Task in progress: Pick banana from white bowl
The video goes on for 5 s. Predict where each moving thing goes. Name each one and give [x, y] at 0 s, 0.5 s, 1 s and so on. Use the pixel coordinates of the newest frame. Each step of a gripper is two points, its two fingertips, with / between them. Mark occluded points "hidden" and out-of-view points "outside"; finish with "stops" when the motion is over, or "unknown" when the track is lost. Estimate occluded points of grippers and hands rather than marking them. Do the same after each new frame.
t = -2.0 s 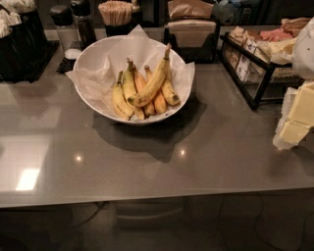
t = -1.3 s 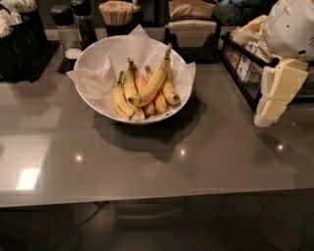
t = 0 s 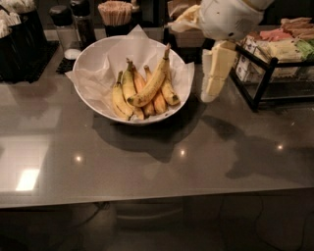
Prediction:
robot gripper: [207, 100]/[169, 26] [194, 91]/[157, 23] [181, 82]/[144, 19] [169, 79]/[132, 18] [164, 84]/[129, 26] [162, 94]/[130, 38] [160, 101]/[130, 48] [160, 102]/[130, 52] [160, 108]/[132, 56] [161, 110]/[135, 59] [161, 111]/[135, 60]

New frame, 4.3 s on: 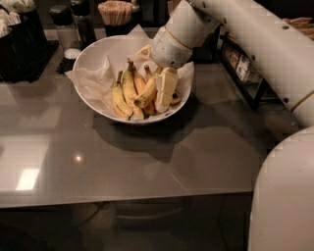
large spotted yellow banana: [156, 83] [156, 83] [157, 83] [160, 84] [163, 85] [162, 85] [162, 85] [161, 84] [159, 81] stops
robot gripper: [161, 110]/[134, 59] [161, 111]/[135, 60] [164, 112]/[140, 64] [166, 112]/[145, 67] [166, 108]/[145, 63] [161, 100]/[139, 55] [157, 99]/[135, 53] [154, 98]/[136, 64] [149, 95]/[137, 71] [147, 94]/[136, 70] [149, 96]/[135, 69]

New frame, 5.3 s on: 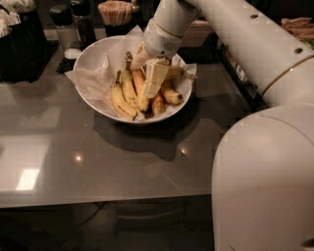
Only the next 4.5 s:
large spotted yellow banana: [158, 81] [158, 81] [159, 81] [159, 81] [158, 81] [158, 82] [159, 82] [163, 81] [166, 81] [170, 80]
robot gripper: [149, 97]/[134, 68] [150, 99]/[134, 68] [152, 101]/[134, 68] [153, 102]/[135, 71] [151, 101]/[139, 78] [151, 103]/[141, 84] [151, 103]/[142, 84] [151, 92]/[145, 76] [155, 87]/[149, 72] [159, 82]/[154, 68]

